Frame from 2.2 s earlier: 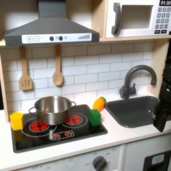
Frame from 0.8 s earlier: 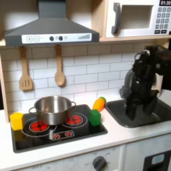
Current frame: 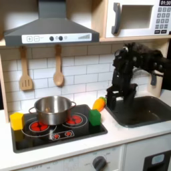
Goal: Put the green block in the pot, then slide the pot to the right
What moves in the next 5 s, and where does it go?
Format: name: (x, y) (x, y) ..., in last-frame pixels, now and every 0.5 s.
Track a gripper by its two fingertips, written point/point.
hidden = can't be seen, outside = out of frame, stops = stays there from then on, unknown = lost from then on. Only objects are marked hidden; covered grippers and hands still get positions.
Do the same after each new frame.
gripper: (111, 108)/(125, 105) (104, 106)/(117, 103) (97, 104)/(110, 101) (92, 105)/(104, 103) (88, 109)/(101, 107) (87, 112)/(99, 109) (87, 117)/(100, 114) (87, 121)/(99, 118) (86, 124)/(99, 121) (86, 124)/(99, 121) (91, 125)/(98, 123)

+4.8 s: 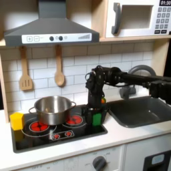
green block: (95, 118) (97, 118) (98, 114) (91, 104) (81, 95) (71, 93) (67, 92) (62, 92) (59, 95) (51, 111) (49, 115)
gripper: (89, 124)/(98, 123) (92, 125)/(99, 124) (92, 120)/(99, 118) (86, 109)/(92, 107) (72, 100)/(79, 99) (65, 98)/(71, 97) (58, 96)/(65, 95) (54, 97)/(60, 96) (52, 100)/(59, 98) (49, 104)/(63, 102) (50, 107)/(63, 105)

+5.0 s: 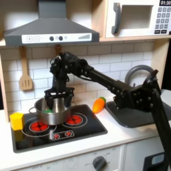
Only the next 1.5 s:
green block: (49, 115) (54, 115) (64, 115) (73, 115)
silver pot: (53, 110) (61, 111) (70, 111) (79, 111)
gripper: (50, 107)/(63, 105) (60, 111)/(73, 109) (69, 111)/(82, 109) (78, 111)/(91, 109)

